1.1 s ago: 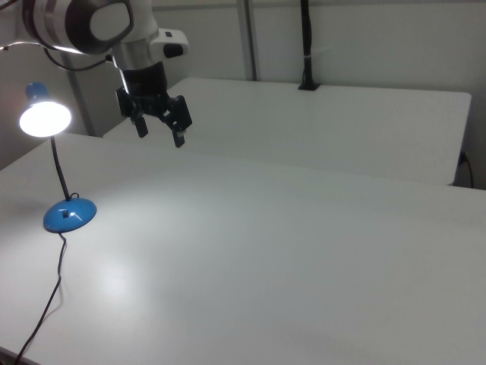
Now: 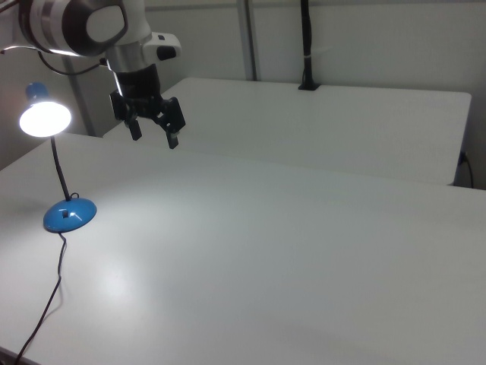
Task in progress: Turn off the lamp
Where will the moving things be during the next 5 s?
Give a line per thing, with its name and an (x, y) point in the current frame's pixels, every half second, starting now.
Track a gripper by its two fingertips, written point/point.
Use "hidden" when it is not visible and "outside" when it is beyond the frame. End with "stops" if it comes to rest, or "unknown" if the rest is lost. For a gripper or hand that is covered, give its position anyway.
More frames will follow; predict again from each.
gripper: (173, 147)/(140, 139) (172, 148)/(139, 141) (164, 155)/(128, 149) (124, 173)/(90, 173) (87, 189)/(81, 188) (72, 200)/(71, 200) (64, 213)/(63, 212) (70, 213)/(70, 213) (70, 212)/(70, 212) (67, 215)/(67, 214) (67, 215)/(67, 215)

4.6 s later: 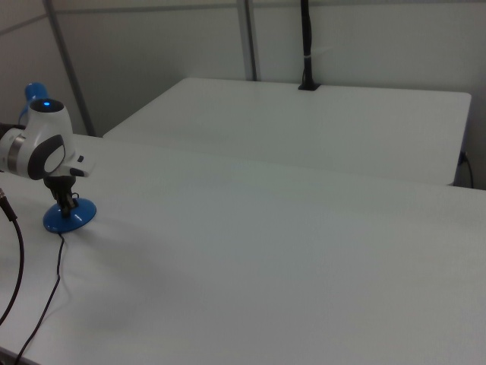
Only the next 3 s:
gripper: (67, 215)/(67, 215) (67, 215)/(67, 215) (84, 226)/(84, 226) (105, 205)/(104, 205) (142, 182)/(122, 173) (166, 158)/(131, 149) (179, 151)/(145, 143)

